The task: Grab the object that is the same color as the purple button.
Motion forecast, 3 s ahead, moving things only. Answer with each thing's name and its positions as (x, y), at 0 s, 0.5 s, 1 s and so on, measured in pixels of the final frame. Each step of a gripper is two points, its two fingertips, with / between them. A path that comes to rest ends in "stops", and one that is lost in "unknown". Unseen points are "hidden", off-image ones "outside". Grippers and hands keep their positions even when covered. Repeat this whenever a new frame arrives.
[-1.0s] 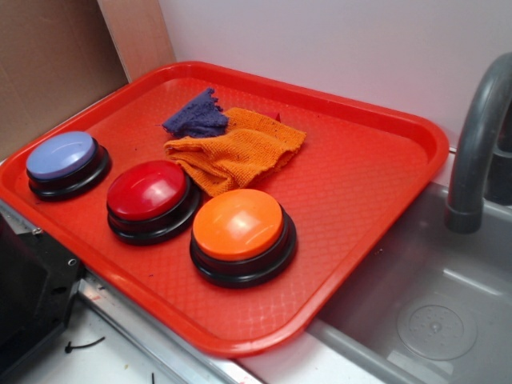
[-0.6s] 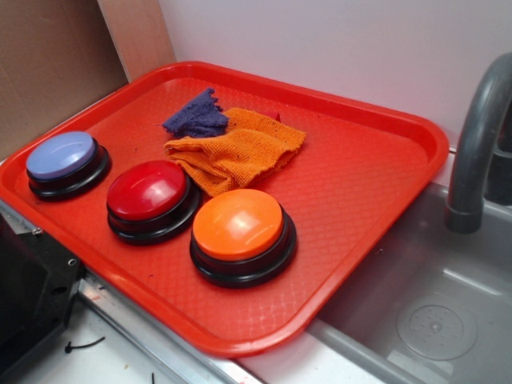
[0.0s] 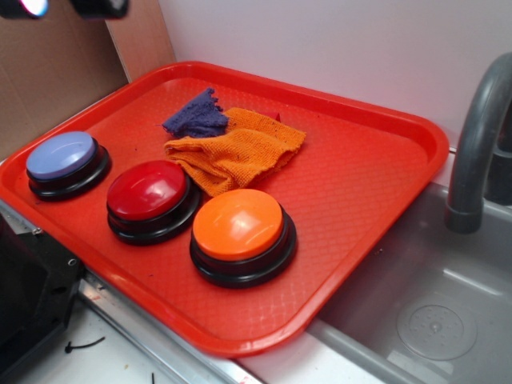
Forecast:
purple cloth: (198, 118) (198, 118) (198, 118) (197, 118) (192, 118) (183, 101) (178, 46)
robot's right gripper: (50, 17)/(114, 16) (125, 65)/(188, 55) (158, 106)/(214, 95) (176, 121)/(229, 107) (182, 122)/(217, 112) (182, 107)/(204, 104) (192, 43)/(213, 46)

